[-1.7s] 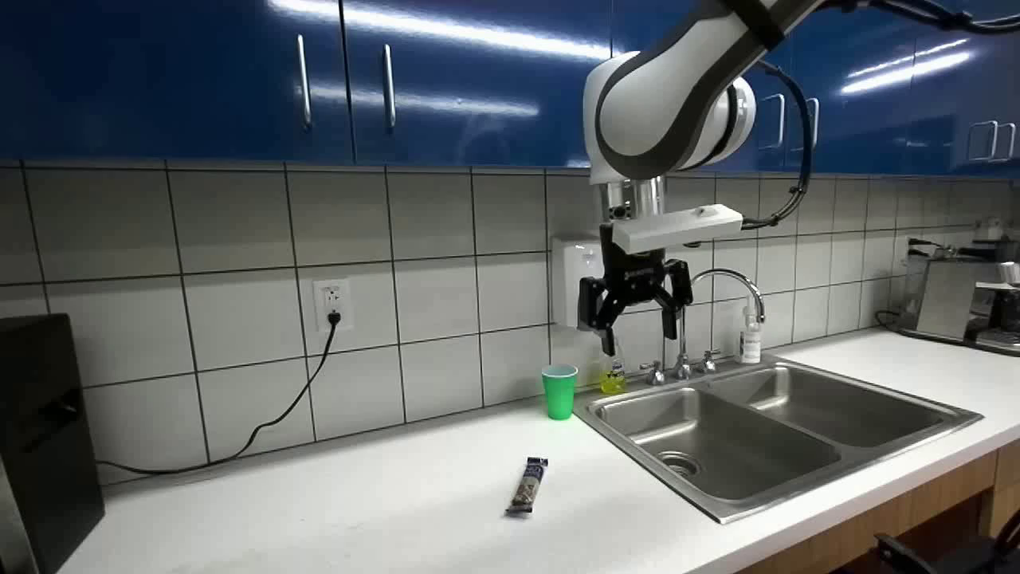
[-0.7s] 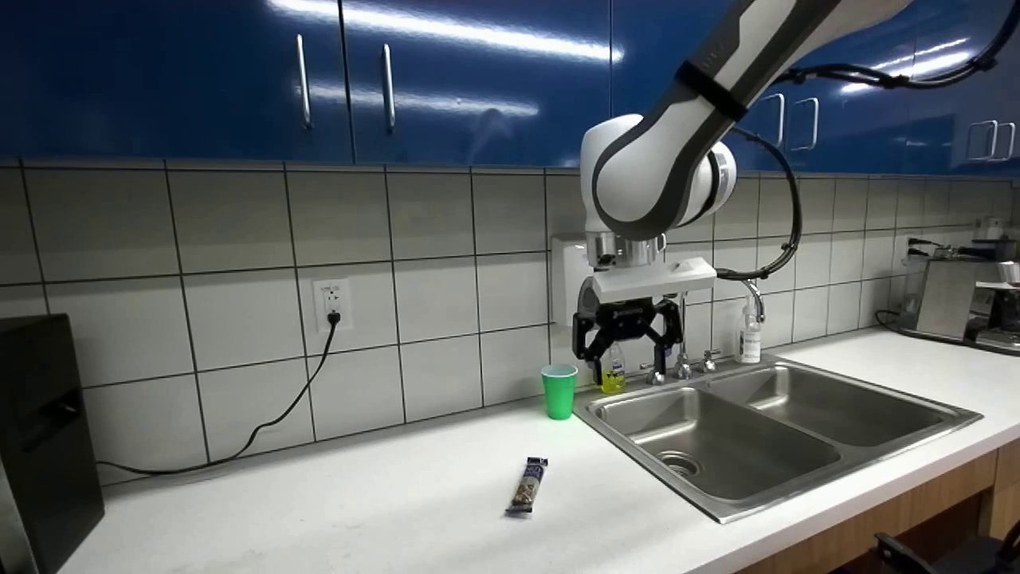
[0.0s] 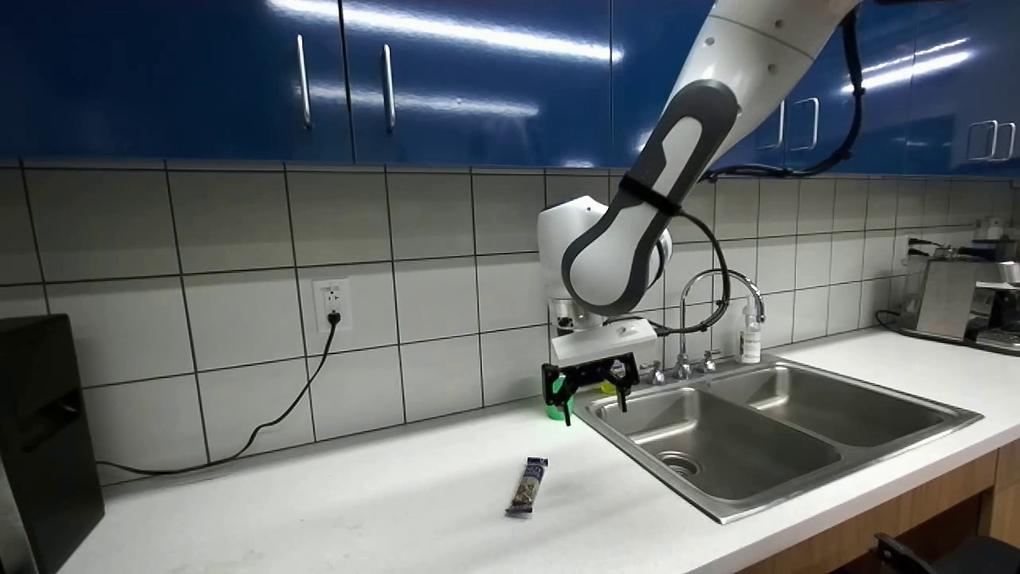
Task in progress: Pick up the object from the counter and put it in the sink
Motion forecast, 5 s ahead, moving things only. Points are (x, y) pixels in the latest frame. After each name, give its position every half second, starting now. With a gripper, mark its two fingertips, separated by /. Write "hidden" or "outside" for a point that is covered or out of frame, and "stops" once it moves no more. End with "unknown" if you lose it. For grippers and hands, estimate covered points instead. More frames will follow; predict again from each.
gripper: (618, 408)/(569, 423) (595, 439)/(548, 455) (580, 446)/(535, 462) (579, 449)/(533, 463) (574, 464)/(525, 472) (575, 470)/(527, 476) (562, 468)/(516, 473) (555, 475)/(510, 479) (548, 480)/(510, 483) (531, 481)/(516, 482) (534, 479)/(519, 480)

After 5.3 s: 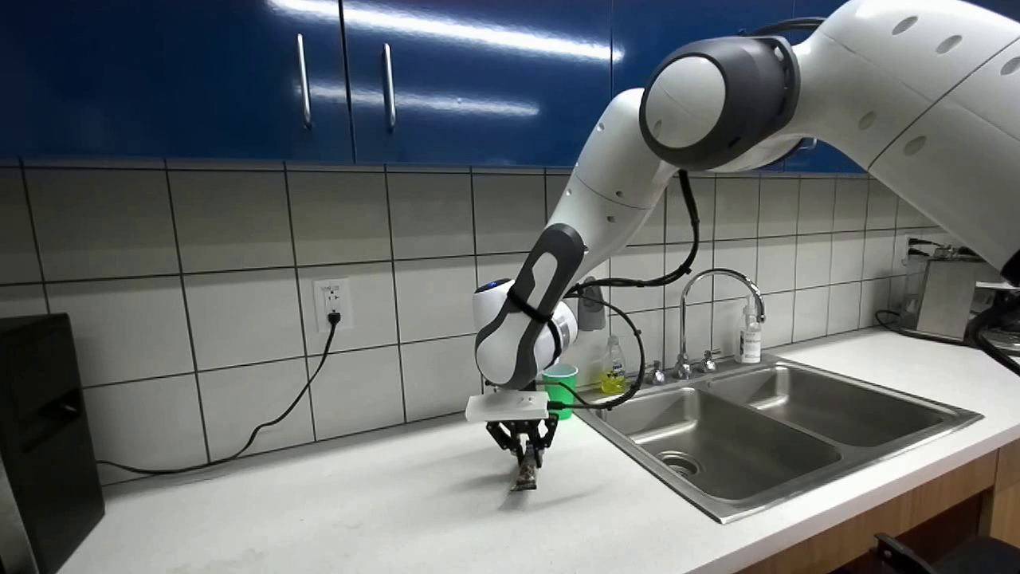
wrapped snack bar: (528, 466) (543, 451) (559, 436) (585, 432) (613, 431) (644, 427) (694, 426) (740, 421) (739, 420) (726, 438) (717, 466)
gripper: (539, 464)/(524, 465) (548, 438)/(533, 440) (562, 424)/(547, 429) (575, 421)/(561, 427) (599, 421)/(587, 429) (630, 415)/(617, 422) (677, 416)/(665, 423) (734, 412)/(721, 417) (730, 410)/(718, 414) (719, 432)/(708, 437) (713, 460)/(703, 464)

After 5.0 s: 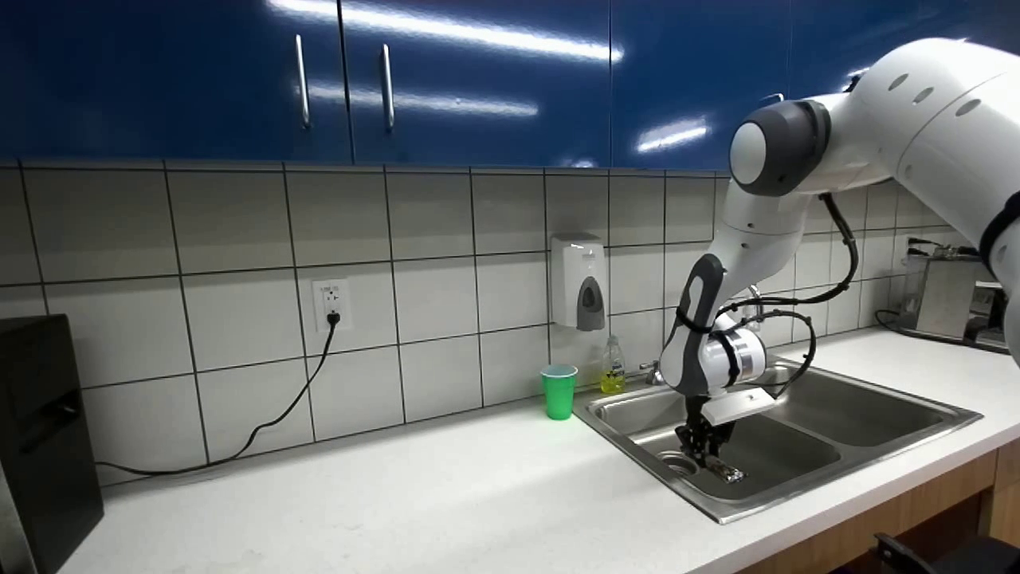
wrapped snack bar: (717, 466) (712, 477) (707, 484) (706, 488) stops
gripper: (713, 460)/(703, 464) (708, 472)/(698, 477) (705, 479)/(695, 484) (703, 482)/(691, 488) (704, 467)/(677, 481) (699, 437)/(670, 451) (707, 409)/(675, 423) (713, 385)/(679, 404) (694, 385)/(658, 406) (679, 406)/(641, 429) (663, 421)/(632, 451)

